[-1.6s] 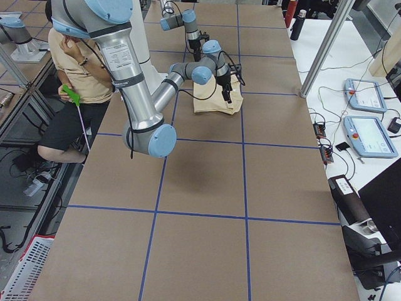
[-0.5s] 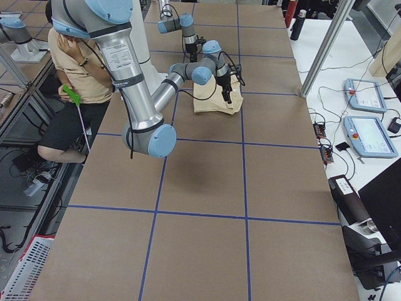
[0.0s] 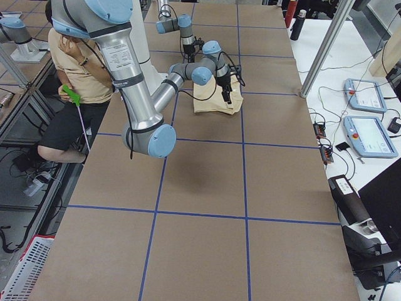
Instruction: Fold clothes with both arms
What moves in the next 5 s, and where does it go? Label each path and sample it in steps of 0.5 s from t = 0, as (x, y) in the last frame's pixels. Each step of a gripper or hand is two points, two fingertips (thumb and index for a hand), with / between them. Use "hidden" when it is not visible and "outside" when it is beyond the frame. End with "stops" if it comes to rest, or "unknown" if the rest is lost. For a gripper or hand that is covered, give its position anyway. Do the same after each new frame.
pale yellow shirt: (217, 93) (217, 93) (217, 93) (217, 93) (217, 93) (217, 93) (217, 93) (217, 93) (218, 91) (222, 86) (226, 82)
robot's left gripper: (193, 72)/(193, 72) (201, 66)/(201, 66) (222, 54)/(222, 54) (218, 52)/(217, 55) (201, 62)/(199, 67) (195, 68)/(194, 74) (197, 69)/(196, 73) (199, 69)/(198, 72) (198, 71)/(198, 71) (208, 65)/(208, 65) (231, 60)/(230, 60)

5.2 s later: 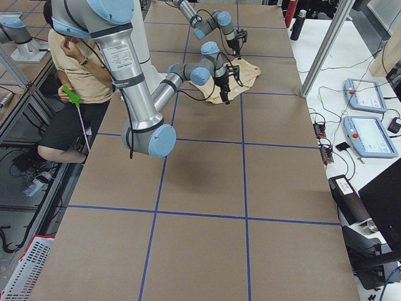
pale yellow shirt: (227, 80) (240, 79) (241, 79) (241, 79) (241, 79) (241, 79) (241, 79) (239, 81) (235, 84) (230, 88) (229, 89)
robot's left gripper: (240, 61)/(240, 61) (264, 64)/(264, 64) (263, 55)/(261, 60) (252, 47)/(249, 54) (251, 48)/(248, 55) (250, 48)/(247, 55) (250, 48)/(247, 56) (249, 49)/(246, 56) stops
robot's right gripper: (228, 93)/(228, 104) (227, 93)/(227, 104) (225, 88)/(224, 99) (228, 83)/(225, 93) (227, 87)/(224, 95) (226, 91)/(224, 97) (225, 93)/(225, 94) (221, 97)/(221, 97) (211, 102)/(210, 102) (209, 95)/(207, 101) (213, 86)/(211, 95)

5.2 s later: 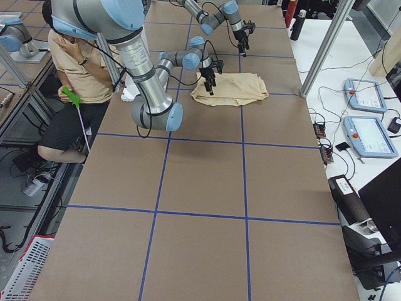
robot's right gripper: (214, 87)/(212, 95) (216, 90)/(214, 97) (215, 92)/(213, 98) (215, 90)/(213, 96) (215, 93)/(213, 98) (215, 94)/(213, 99) (215, 98)/(215, 102) (218, 99)/(218, 103) (220, 107)/(220, 111) (218, 111)/(218, 116) (227, 94)/(227, 100)

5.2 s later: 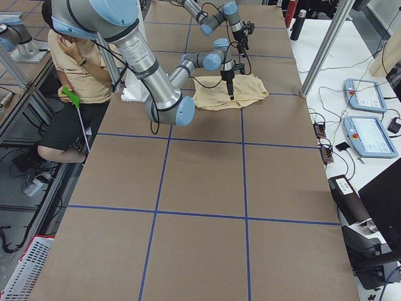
robot's left gripper: (247, 51)/(244, 58) (247, 51)/(244, 58) (246, 51)/(244, 58) (247, 51)/(244, 58) (247, 51)/(244, 58) (247, 51)/(244, 58) (241, 55)/(239, 61) (217, 68)/(216, 73) (200, 76)/(201, 81) (199, 79)/(199, 82) (197, 80)/(197, 83)
robot's right gripper: (232, 93)/(232, 100) (234, 97)/(235, 103) (236, 100)/(236, 101) (236, 107)/(236, 107) (237, 108)/(237, 112) (242, 101)/(243, 109) (233, 98)/(234, 108) (223, 97)/(224, 109) (217, 100)/(218, 113) stops

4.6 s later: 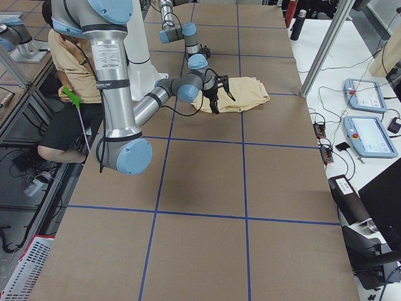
green-handled reacher stick: (76, 110) (77, 110) (77, 110) (77, 110) (79, 110) (81, 111) (82, 111) (83, 112) stops
hand on the left: (68, 93)/(70, 100) (68, 93)/(70, 100) (68, 93)/(71, 100) (68, 93)/(71, 100) (72, 92)/(73, 98) (76, 90)/(76, 97) (77, 91)/(77, 97) (79, 93)/(79, 99) (81, 95)/(81, 102) stops
hand on the right: (71, 40)/(61, 36) (69, 43)/(60, 41) (66, 46)/(58, 46) (63, 49)/(57, 52) (69, 70)/(63, 74) (75, 91)/(69, 97) (77, 95)/(71, 100) (79, 96)/(73, 102) (81, 98)/(75, 103) stops
robot's left gripper: (199, 79)/(199, 82) (197, 80)/(197, 83) (197, 81)/(197, 83) (197, 80)/(197, 80) (195, 73)/(195, 73) stops
robot's right gripper: (217, 100)/(218, 113) (217, 101)/(217, 113) (216, 100)/(217, 113) (215, 99)/(216, 112) (207, 92)/(206, 104) (198, 89)/(195, 100) (195, 94)/(191, 101) (196, 96)/(192, 102) (196, 99)/(192, 105) stops

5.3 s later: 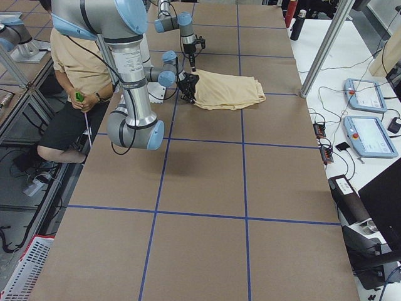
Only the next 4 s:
pale yellow shirt: (225, 90) (226, 89) (213, 88) (199, 86) (202, 88) (205, 90) (208, 91) stops
robot's left gripper: (194, 72)/(194, 72) (194, 72)/(194, 72) (185, 69)/(185, 69) (170, 59)/(170, 59) (180, 63)/(180, 63) (196, 63)/(196, 63) (209, 64)/(209, 64) (214, 66)/(214, 66) (216, 69)/(216, 70)
robot's right gripper: (195, 101)/(193, 103) (195, 97)/(194, 97) (186, 87)/(186, 88) (171, 76)/(171, 77) (187, 81)/(186, 82) (202, 84)/(202, 84) (211, 86)/(211, 87) (220, 86)/(219, 86) (221, 89)/(221, 89)

